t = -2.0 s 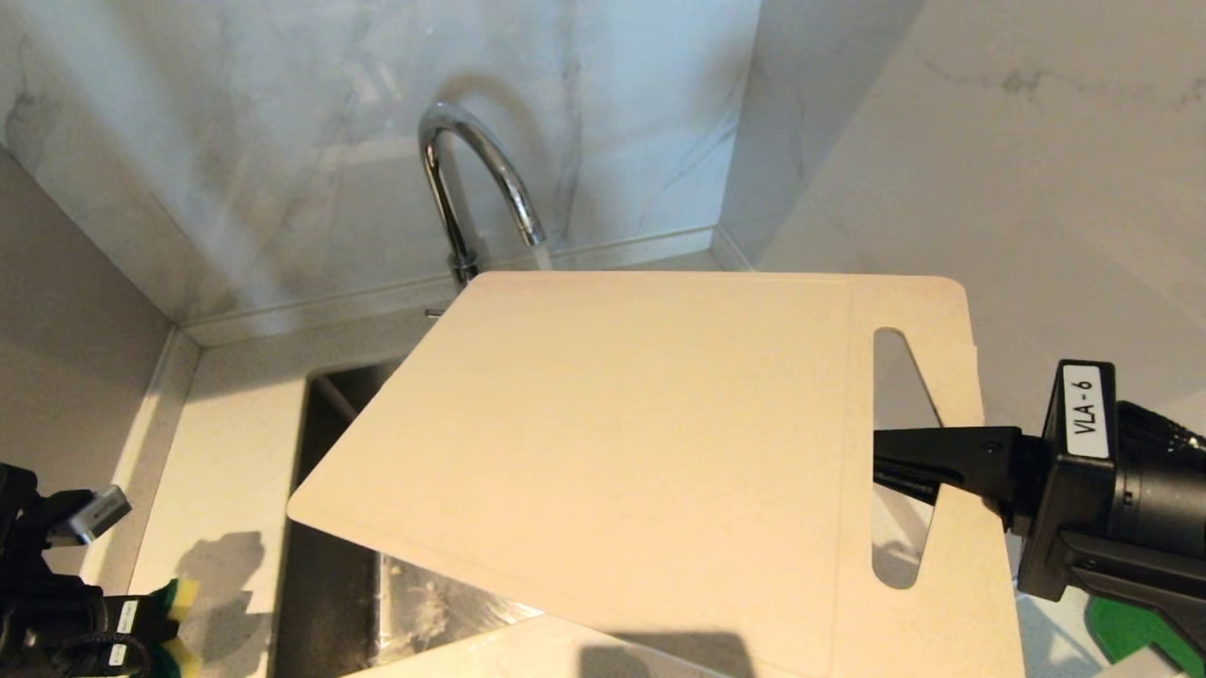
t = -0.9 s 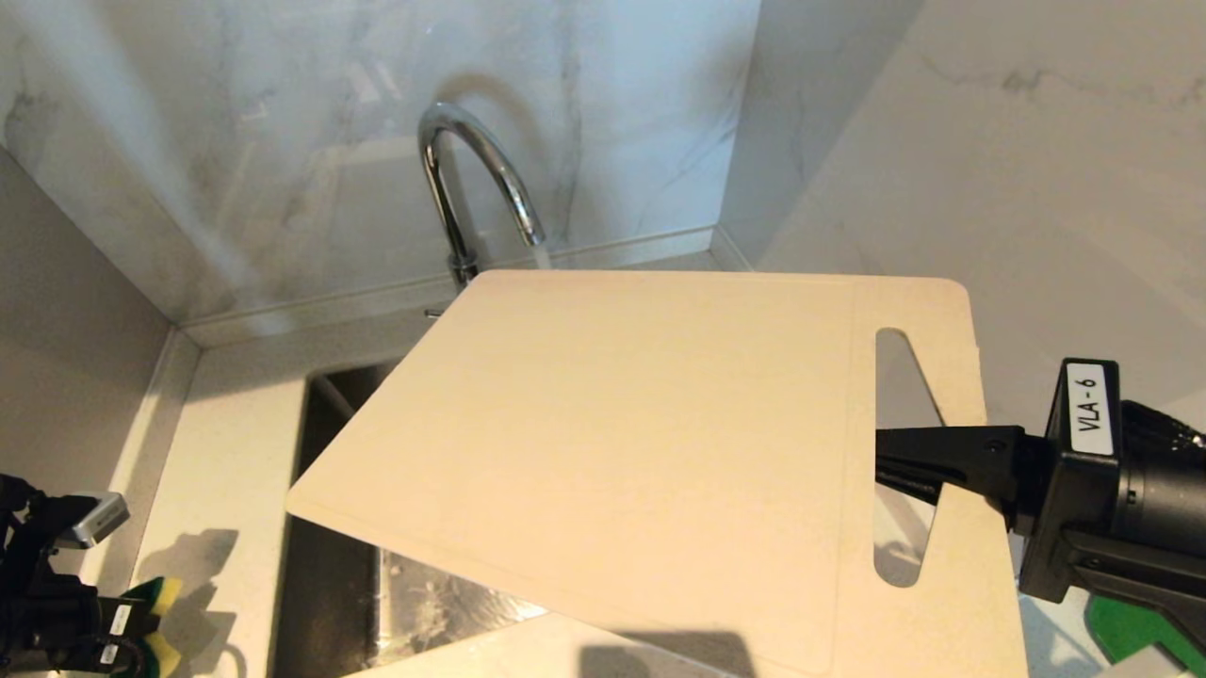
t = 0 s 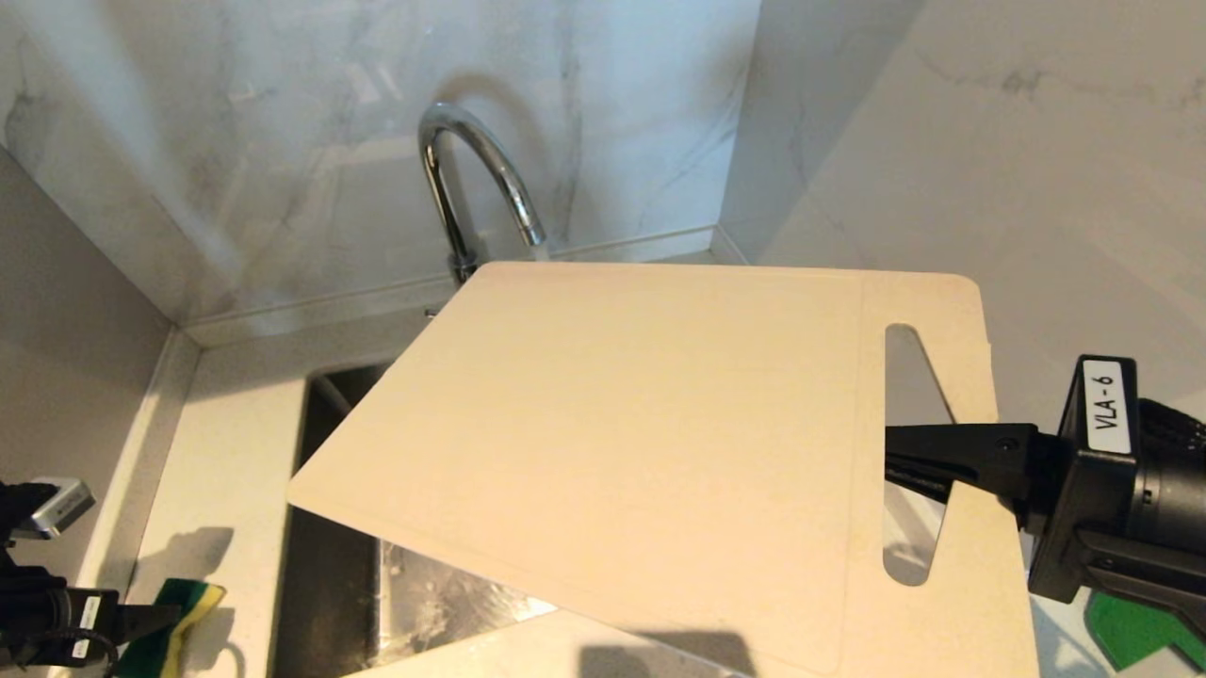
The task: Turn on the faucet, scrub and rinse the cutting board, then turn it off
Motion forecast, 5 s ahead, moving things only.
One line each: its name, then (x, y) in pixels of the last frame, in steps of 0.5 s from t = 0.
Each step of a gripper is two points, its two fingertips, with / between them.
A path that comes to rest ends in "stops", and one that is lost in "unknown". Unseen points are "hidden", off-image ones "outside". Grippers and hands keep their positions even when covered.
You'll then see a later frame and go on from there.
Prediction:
beige cutting board: (712, 458) (721, 459) (730, 458) (735, 465) (735, 450) (753, 447) (762, 440) (768, 431) (791, 429) (839, 416) (879, 416)
robot's left gripper: (87, 615)/(171, 616) (67, 561)/(117, 563) (54, 621)/(56, 621) outside outside outside outside outside outside stops
robot's right gripper: (858, 449)/(857, 439) (862, 453)/(861, 443) (871, 451)/(869, 441) (875, 457)/(873, 447) (875, 452)/(874, 442) (886, 456)/(886, 445) (898, 448)/(898, 438) (901, 443)/(901, 432) (920, 446)/(920, 435) (963, 437)/(965, 426) (1020, 441)/(1023, 429)

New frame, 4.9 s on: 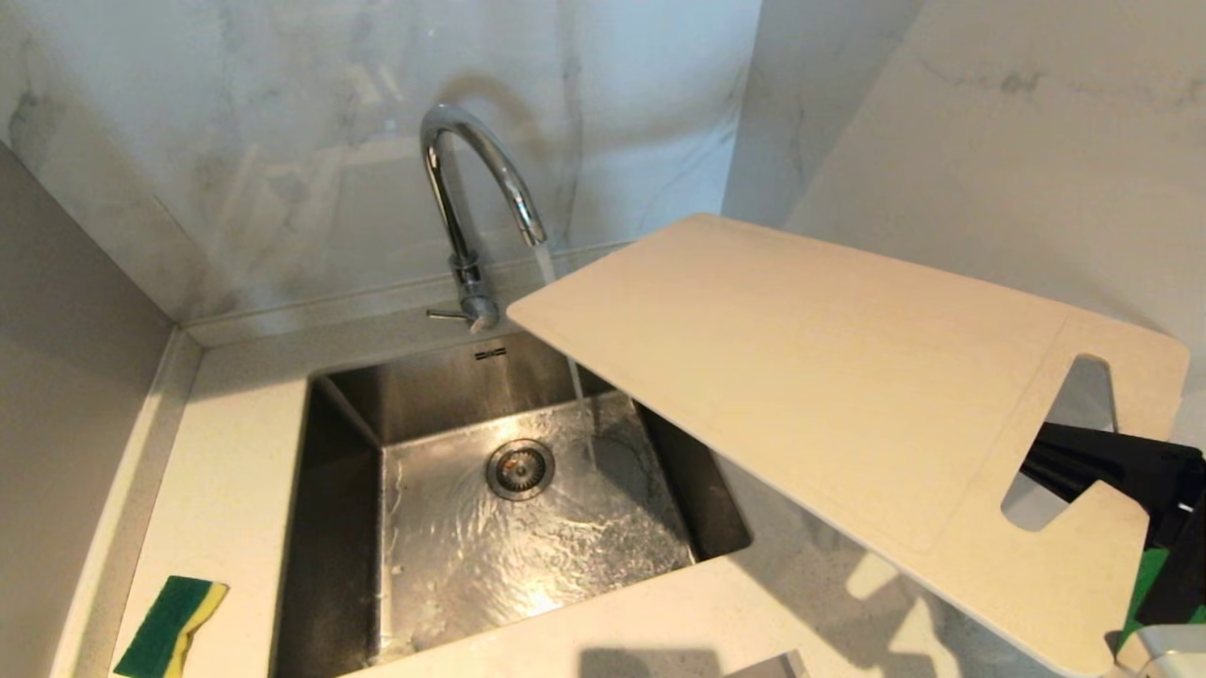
beige cutting board: (876, 411) (894, 455) (913, 499) (928, 541) (929, 570) (924, 592) (893, 586) (874, 574) (873, 574) (872, 574) (862, 574)
robot's right gripper: (1012, 440)/(1015, 428) (1061, 469)/(1066, 456) (1088, 535)/(1092, 523) (1117, 606)/(1122, 594) (1127, 637)/(1129, 632) (1115, 669)/(1117, 664) outside outside outside outside outside

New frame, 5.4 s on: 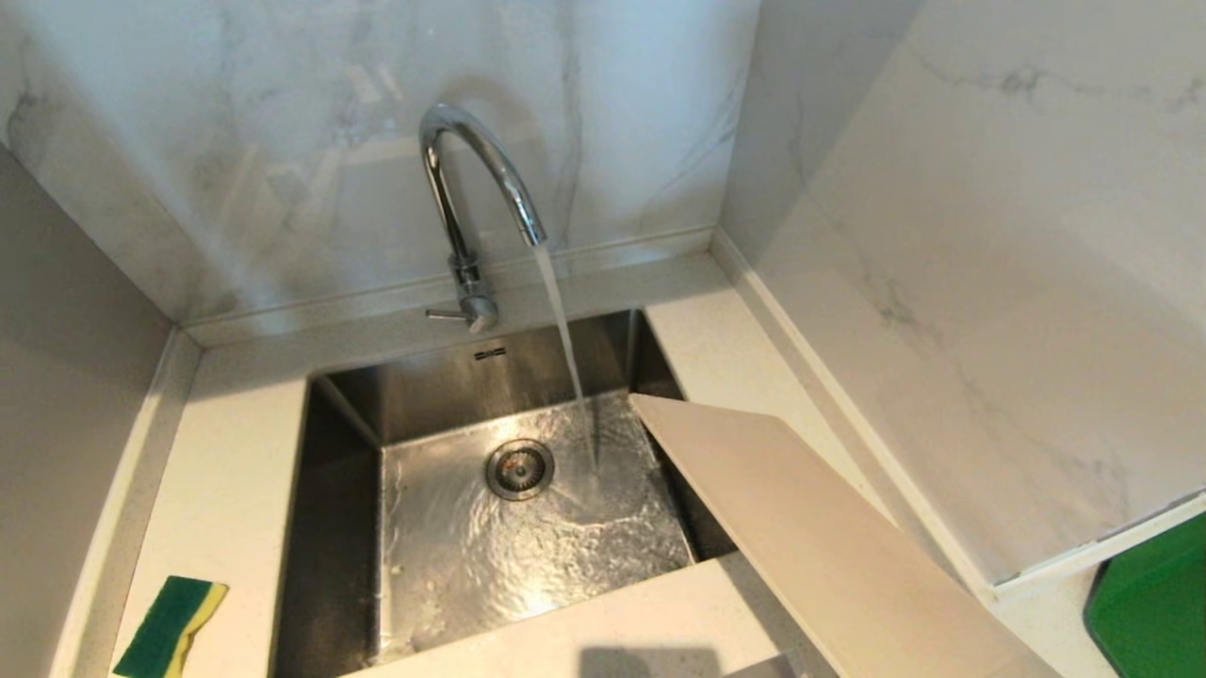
beige cutting board: (854, 574) (854, 572) (854, 571) (858, 573) (861, 574) (863, 571) (865, 563) (873, 544) stops

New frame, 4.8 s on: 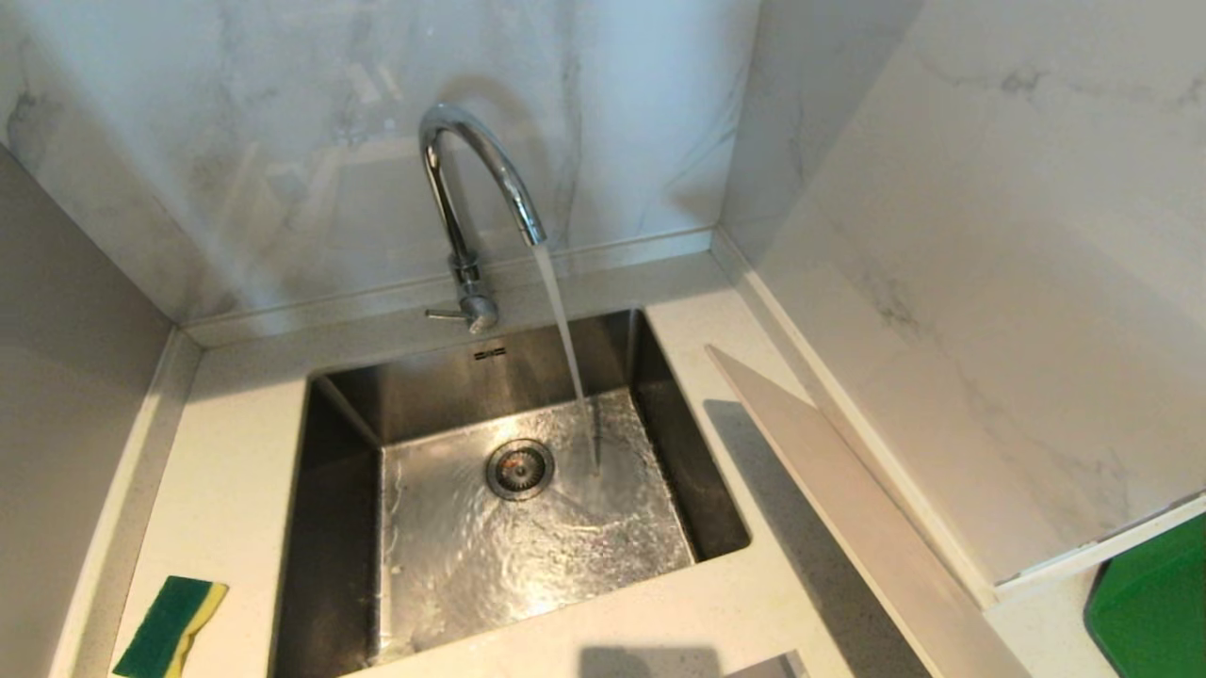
beige cutting board: (876, 541) (862, 549) (829, 569) (817, 577) (806, 584) stops
robot's right gripper: outside outside outside outside outside outside outside (1121, 672)/(1123, 671) (1137, 594)/(1139, 594) (1074, 557)/(1076, 557) (1127, 623)/(1129, 623)

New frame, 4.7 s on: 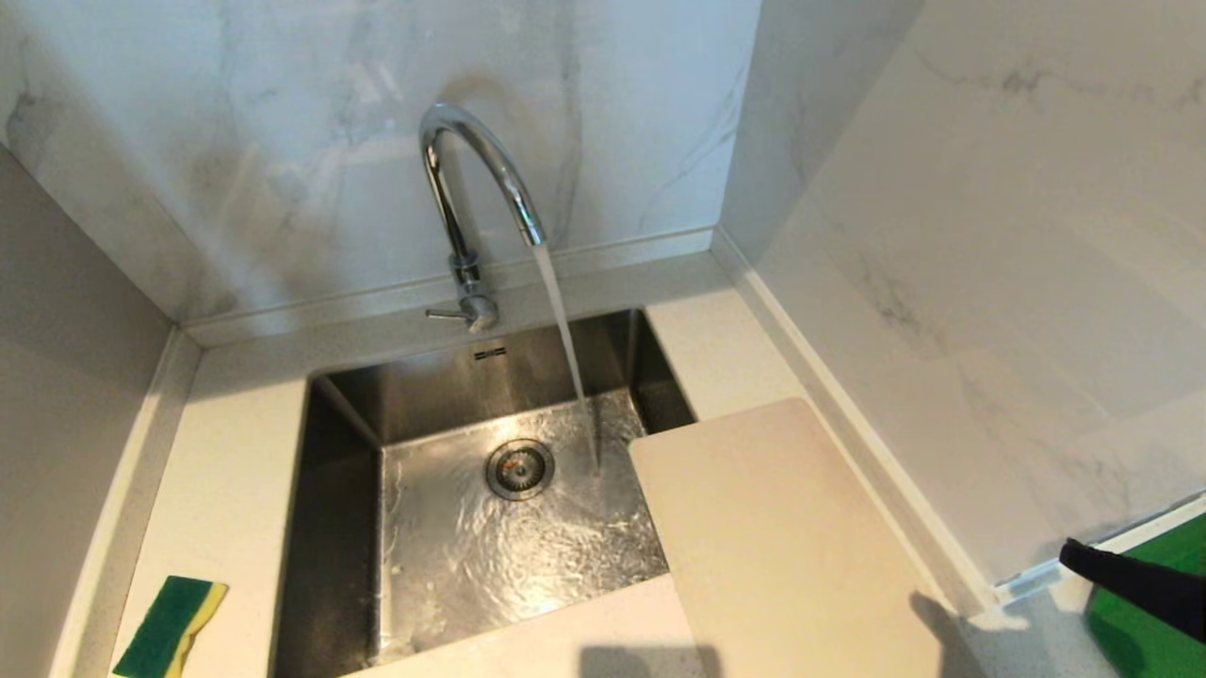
robot's left gripper: outside outside outside outside outside outside outside outside outside (62, 349)/(64, 349) (389, 395)/(391, 396)
robot's right gripper: (1075, 563)/(1076, 563) outside outside outside outside outside outside stops

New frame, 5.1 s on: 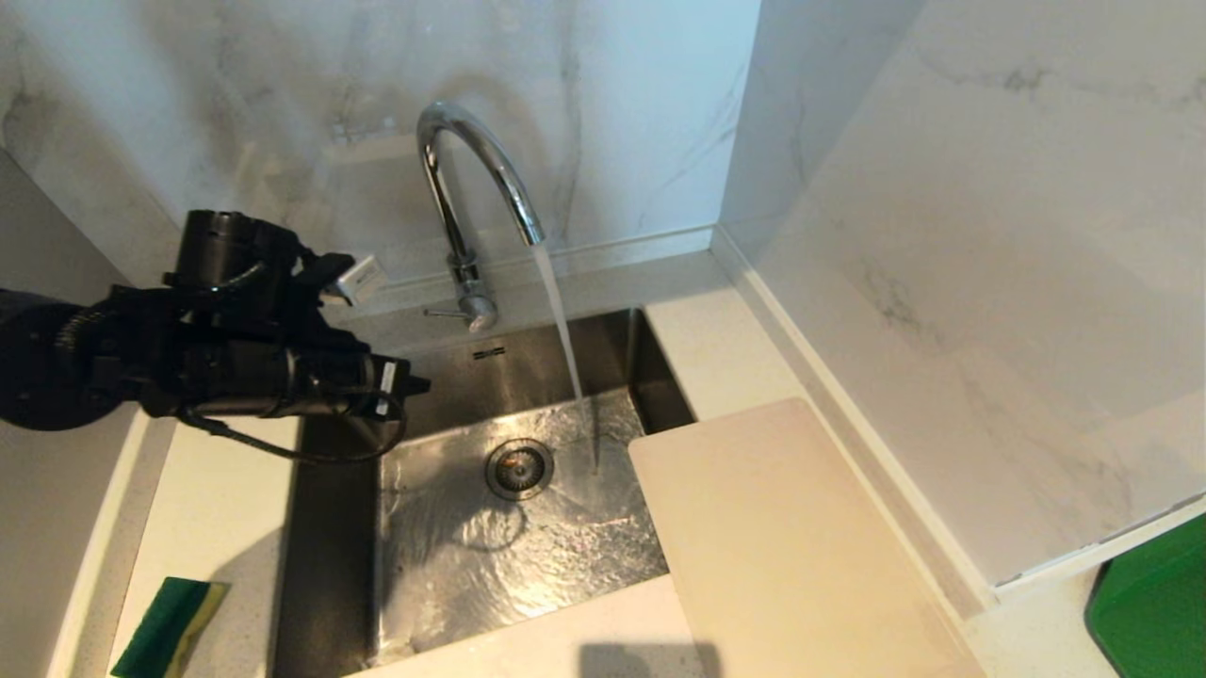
robot's left gripper: (419, 386)/(420, 387) (460, 337)/(462, 338) (450, 312)/(451, 312) (443, 297)/(444, 297) (443, 288)/(444, 289) (443, 253)/(444, 253) (331, 119)/(333, 119) (3, 162)/(5, 162) (2, 551)/(4, 552) outside outside

